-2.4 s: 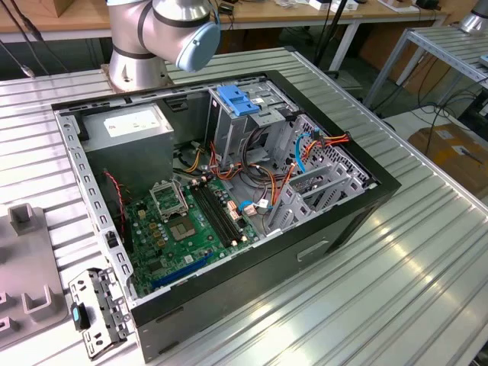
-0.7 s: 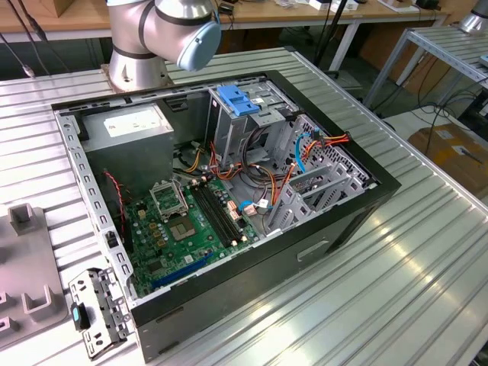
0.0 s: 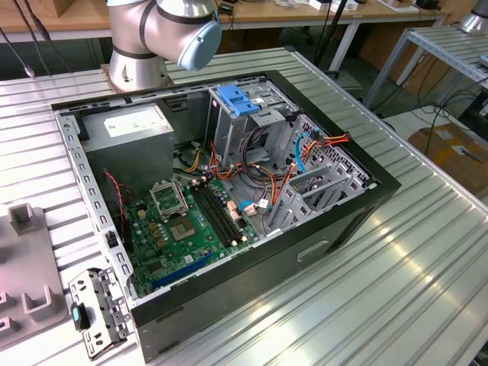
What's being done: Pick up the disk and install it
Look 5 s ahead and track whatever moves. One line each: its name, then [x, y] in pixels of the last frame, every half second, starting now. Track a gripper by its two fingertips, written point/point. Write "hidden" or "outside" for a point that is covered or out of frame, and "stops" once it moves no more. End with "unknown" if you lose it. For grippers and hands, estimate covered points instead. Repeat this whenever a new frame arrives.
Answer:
hard disk in blue caddy: hidden hidden [3, 108] [4, 115] [6, 112] [8, 97] [12, 81] [23, 74] [38, 73] [57, 70] [75, 67]
gripper: outside outside outside outside outside outside outside outside outside [4, 41]/[9, 57] [28, 39]/[34, 54]

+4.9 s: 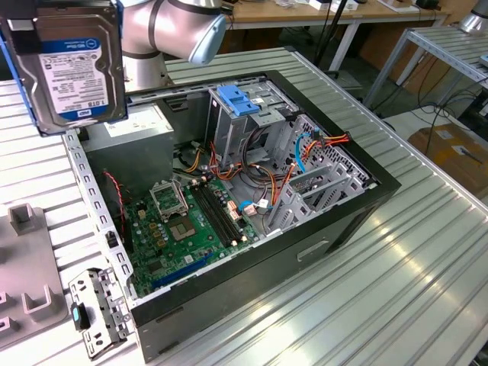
hard disk in blue caddy: [71, 67] [92, 65] [111, 63] [124, 64] [135, 66] [142, 66] [146, 66] [147, 66] [148, 66] [149, 68] [150, 70]
gripper: [23, 40]/[29, 55] [51, 38]/[58, 52] [74, 36]/[81, 49] [87, 37]/[94, 50] [97, 41]/[105, 54] [108, 41]/[116, 54] [110, 41]/[118, 54] [112, 41]/[120, 54] [112, 41]/[121, 54] [113, 42]/[121, 55] [115, 44]/[123, 58]

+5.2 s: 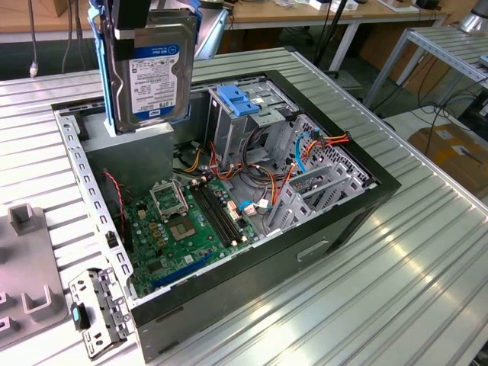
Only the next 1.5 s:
hard disk in blue caddy: [151, 71] [154, 73] [159, 75] [167, 74]
gripper: [115, 45]/[124, 59] [117, 48]/[126, 62] [120, 49]/[129, 63] [132, 49]/[142, 62]

